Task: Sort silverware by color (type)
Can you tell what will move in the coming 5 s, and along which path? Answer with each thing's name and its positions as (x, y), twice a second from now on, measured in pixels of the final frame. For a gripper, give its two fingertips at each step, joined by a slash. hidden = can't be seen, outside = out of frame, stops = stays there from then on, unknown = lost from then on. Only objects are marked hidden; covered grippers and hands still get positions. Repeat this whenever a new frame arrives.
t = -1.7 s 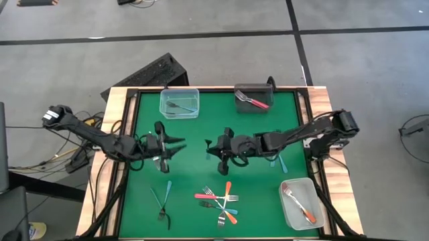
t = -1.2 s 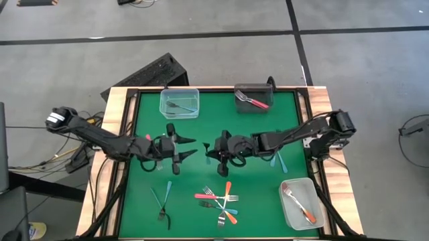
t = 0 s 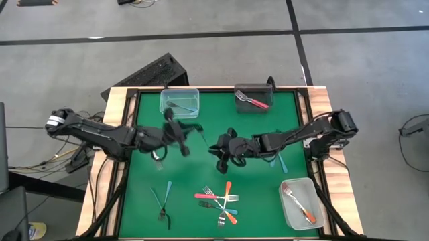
black fork with teal handle: (203, 137) (179, 108) (175, 105) (180, 109) stops
silver fork with orange handle: (225, 204) (225, 204) (225, 204) (225, 204) (225, 204) (225, 204) (225, 204) (225, 204) (225, 204) (228, 202) (232, 200)
robot's left gripper: (197, 122)/(197, 122) (157, 93)/(157, 93) (159, 94)/(160, 94) (166, 98)/(171, 101) (170, 101)/(175, 106) (179, 122)/(183, 128) (180, 143)/(182, 150) (166, 158)/(170, 164) (185, 164)/(186, 171) stops
robot's right gripper: (209, 154)/(210, 150) (210, 153)/(212, 147) (210, 146)/(212, 141) (220, 153)/(222, 148) (229, 157)/(231, 152) (256, 148)/(259, 145) (257, 158)/(260, 155) (239, 162)/(241, 158) (231, 184)/(231, 179) (223, 207)/(221, 204) (229, 206)/(226, 203)

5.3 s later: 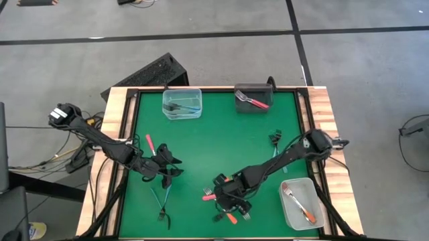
silver fork with orange handle: (237, 199) (237, 199) (237, 199) (237, 197) (239, 187) (241, 170) (279, 184) hidden (297, 207) stops
silver fork with pink handle: (224, 195) (224, 195) (224, 195) (225, 194) (228, 191) (232, 185) stops
black fork with teal handle: (229, 210) (229, 210) (229, 210) (229, 210) (227, 205) (223, 195) stops
robot's left gripper: (182, 163)/(184, 170) (181, 162)/(183, 169) (181, 161)/(183, 169) (180, 160)/(182, 168) (181, 160)/(183, 167) (181, 156)/(183, 163) (179, 146)/(183, 153) (180, 144)/(183, 151) (179, 144)/(183, 151) (181, 148)/(184, 155) (180, 153)/(183, 161)
robot's right gripper: (227, 203)/(224, 200) (242, 196)/(239, 194) (240, 198)/(236, 198) (240, 200)/(236, 200) (236, 194)/(236, 194) (235, 173)/(235, 173) (281, 181)/(282, 180) (299, 198)/(301, 197) (294, 198)/(298, 193) (255, 189)/(259, 183) (232, 191)/(235, 186)

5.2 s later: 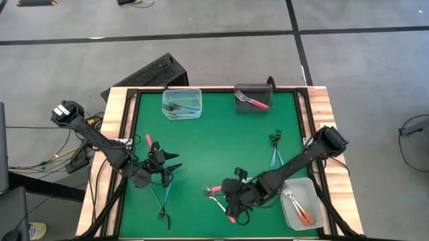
silver fork with pink handle: (232, 185) (232, 185) (232, 185) (224, 173) (216, 161) (210, 150) (209, 149) (206, 149) (204, 149) (203, 152) (203, 156)
robot's left gripper: (179, 155)/(182, 163) (179, 153)/(182, 160) (178, 152)/(182, 159) (178, 152)/(182, 159) (195, 155)/(197, 162) (202, 158)/(204, 166) (214, 146)/(216, 154) (214, 151)/(214, 151) (200, 156)/(200, 156) (204, 160)/(204, 160) (203, 163)/(203, 163)
robot's right gripper: (223, 197)/(224, 190) (230, 193)/(230, 187) (231, 189)/(231, 184) (222, 167)/(223, 166) (209, 155)/(211, 153) (207, 151)/(208, 149) (207, 148)/(208, 146) (208, 152)/(209, 149) (214, 162)/(215, 152) (207, 156)/(207, 150) (207, 151)/(206, 149)

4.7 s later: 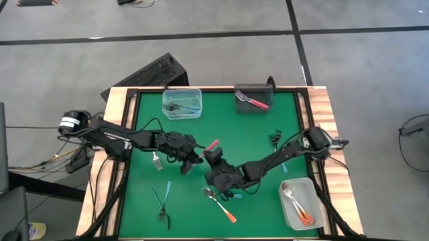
silver fork with pink handle: (203, 155) (205, 154) (216, 138) (236, 110) (248, 101) (253, 101) stops
robot's left gripper: (203, 162)/(203, 162) (204, 160)/(204, 161) (201, 139)/(202, 149) (190, 131)/(193, 141) (189, 133)/(192, 141) (189, 132)/(192, 141) (188, 131)/(192, 139) (186, 141)/(190, 150) (182, 151)/(185, 159) (177, 159)/(182, 165) (153, 156)/(162, 159)
robot's right gripper: (205, 155)/(204, 150) (207, 153)/(207, 151) (219, 136)/(220, 135) (244, 111)/(244, 110) (255, 101)/(255, 99) (256, 96)/(257, 92) (249, 101)/(253, 96) (241, 115)/(244, 110) (234, 151)/(234, 144) (226, 153)/(226, 148) (224, 152)/(224, 147)

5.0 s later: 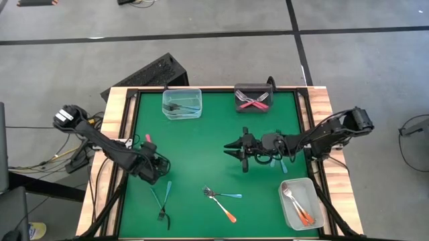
silver fork with pink handle: (154, 152) (161, 152) (185, 165) (199, 163) (197, 161) (199, 162) (200, 162) (218, 153) (232, 115) (246, 99) (252, 99)
robot's left gripper: (153, 156)/(162, 159) (156, 159)/(160, 161) (183, 170)/(183, 170) (194, 166)/(194, 166) (198, 159)/(198, 159) (198, 161)/(198, 161) (199, 160)/(199, 160) (190, 156)/(192, 162) (183, 157)/(186, 165) (181, 156)/(184, 163) (180, 153)/(184, 160)
robot's right gripper: (224, 152)/(224, 147) (224, 153)/(224, 148) (223, 156)/(223, 151) (218, 162)/(218, 153) (208, 166)/(206, 158) (203, 162)/(201, 154) (204, 159)/(204, 157) (214, 154)/(214, 152) (232, 123)/(232, 121) (246, 98)/(246, 97) (250, 93)/(252, 88)

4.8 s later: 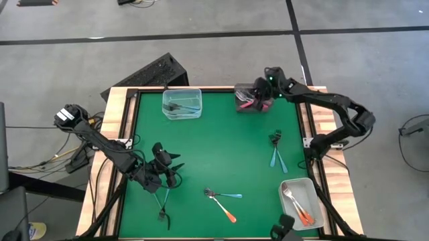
black fork with teal handle: (279, 154) (279, 154) (279, 154) (279, 154) (279, 154) (279, 154) (279, 154) (278, 154) (272, 151) (255, 152) (245, 158)
robot's left gripper: (181, 156)/(184, 163) (180, 150)/(184, 157) (181, 148)/(185, 155) (181, 141)/(186, 147) (181, 141)/(186, 147) (181, 142)/(186, 148) (182, 147)/(186, 153) (185, 148)/(190, 155) (188, 149)/(192, 156) (202, 154)/(204, 162) (213, 156)/(213, 165)
robot's right gripper: (249, 94)/(251, 90) (246, 100)/(249, 95) (253, 134)/(257, 130) (269, 150)/(274, 147) (279, 154)/(285, 151) (282, 156)/(287, 153) (283, 156)/(287, 153) (276, 157)/(281, 153) (279, 154)/(279, 153) (253, 153)/(253, 153) (244, 162)/(244, 162)

